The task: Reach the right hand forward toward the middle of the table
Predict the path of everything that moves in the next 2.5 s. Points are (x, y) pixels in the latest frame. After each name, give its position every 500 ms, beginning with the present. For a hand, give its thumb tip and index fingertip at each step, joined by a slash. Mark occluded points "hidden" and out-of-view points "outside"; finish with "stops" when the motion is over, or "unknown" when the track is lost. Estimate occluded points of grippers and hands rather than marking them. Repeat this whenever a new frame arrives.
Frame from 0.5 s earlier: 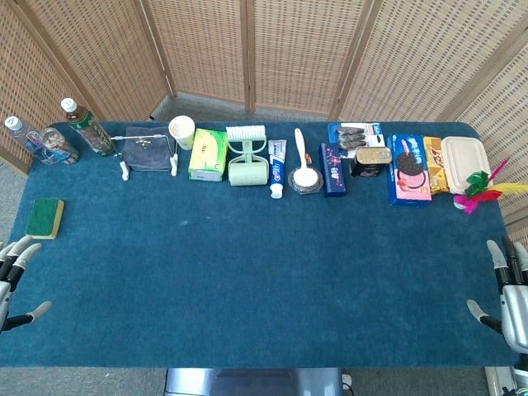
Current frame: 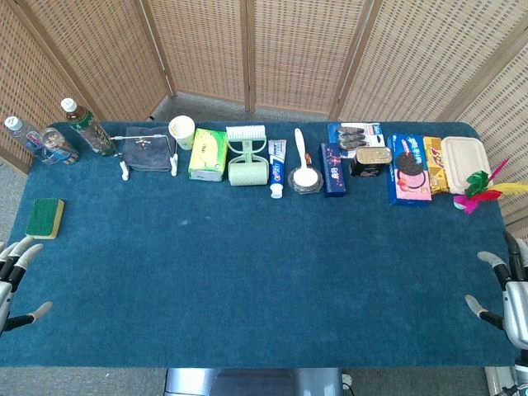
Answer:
left hand: (52, 304)/(42, 245) (49, 302)/(38, 244) (48, 302)/(37, 243) (47, 300)/(34, 242) (45, 299)/(32, 241) (43, 299)/(30, 240)
right hand: (466, 296)/(478, 254) (460, 274)/(467, 276) (411, 279)/(417, 279) (355, 288)/(362, 287) (320, 303)/(327, 301) (295, 314)/(303, 310)

